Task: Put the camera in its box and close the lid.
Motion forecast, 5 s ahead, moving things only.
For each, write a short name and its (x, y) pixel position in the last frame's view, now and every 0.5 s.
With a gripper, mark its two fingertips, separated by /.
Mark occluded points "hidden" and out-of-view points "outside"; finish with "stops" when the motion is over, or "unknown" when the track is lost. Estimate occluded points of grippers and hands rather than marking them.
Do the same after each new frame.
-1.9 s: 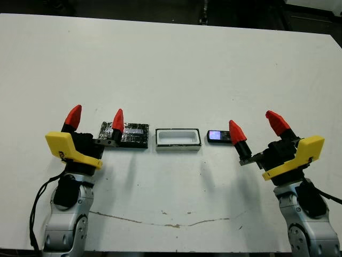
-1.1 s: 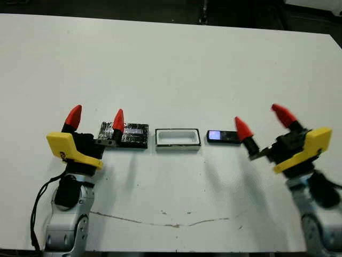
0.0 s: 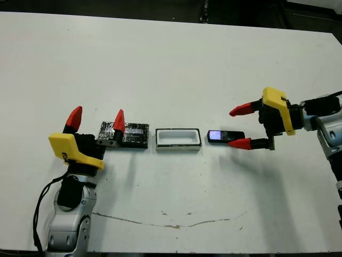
small black camera: (226, 137) (226, 137) (226, 137) (224, 133) (217, 125) (210, 116) (202, 113) (193, 121) (183, 129) (180, 132) (177, 134)
right gripper: (228, 143)/(229, 114) (226, 148)/(227, 119) (224, 148)/(225, 126) (220, 144)/(221, 127) (213, 134)/(215, 118) (207, 124)/(208, 109) (199, 121)/(200, 106) (190, 129)/(191, 114) (181, 136)/(182, 122) (177, 139)/(178, 125) (175, 141)/(175, 127)

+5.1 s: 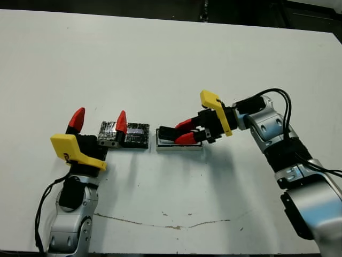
left gripper: (84, 108)/(123, 110) (84, 108)/(124, 111) (84, 108)/(124, 111) (84, 108)/(124, 111) (84, 108)/(124, 111) (85, 109)/(125, 112) (84, 108)/(125, 111) (92, 79)/(129, 109) (109, 92)/(128, 124) (125, 106)/(126, 139) (132, 114)/(123, 148)
right gripper: (174, 142)/(175, 127) (174, 142)/(174, 128) (177, 147)/(175, 128) (180, 152)/(176, 128) (183, 157)/(176, 128) (192, 144)/(188, 113) (205, 106)/(224, 81) (239, 125)/(257, 116) (242, 124)/(254, 118) (244, 123)/(250, 119) (245, 122)/(248, 120)

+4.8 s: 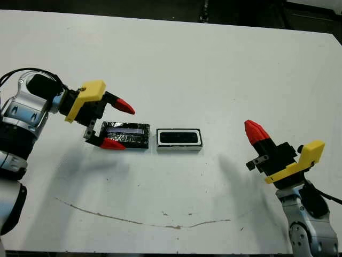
glossy black box lid: (124, 135) (124, 135) (124, 135) (124, 131) (125, 127) (129, 123) (150, 125) (156, 129) (162, 133) (167, 131) (174, 130)
left gripper: (135, 114)/(126, 148) (128, 114)/(120, 148) (124, 119)/(118, 152) (119, 119)/(118, 147) (115, 118)/(118, 141) (119, 115)/(124, 138) (138, 118)/(145, 141) (144, 122)/(151, 147) (150, 126)/(156, 152) (155, 126)/(161, 151) (161, 125)/(167, 151)
right gripper: (245, 122)/(248, 120) (244, 123)/(247, 120) (243, 124)/(246, 122) (243, 124)/(246, 122) (242, 124)/(245, 122) (239, 125)/(243, 123) (240, 125)/(243, 123) (240, 126)/(243, 123) (239, 126)/(243, 124) stops

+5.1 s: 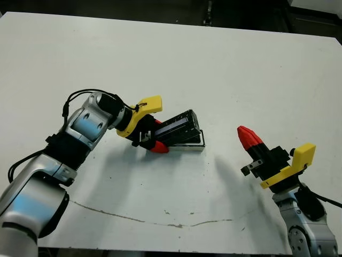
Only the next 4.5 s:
glossy black box lid: (175, 130) (180, 132) (182, 136) (179, 139) stops
left gripper: (163, 124)/(168, 151) (169, 125)/(172, 151) (182, 124)/(184, 155) (197, 123)/(199, 161) (197, 122)/(201, 160) (195, 121)/(205, 154) (193, 119)/(209, 149) (161, 116)/(177, 136) (128, 113)/(145, 123) (103, 111)/(119, 112)
right gripper: (238, 128)/(241, 126) (241, 127)/(244, 124) (247, 124)/(250, 122) (252, 123)/(256, 120) (251, 124)/(254, 121) (249, 124)/(253, 122) (248, 125)/(252, 123) (253, 122)/(257, 120) (258, 119)/(262, 117) (262, 117)/(266, 115)

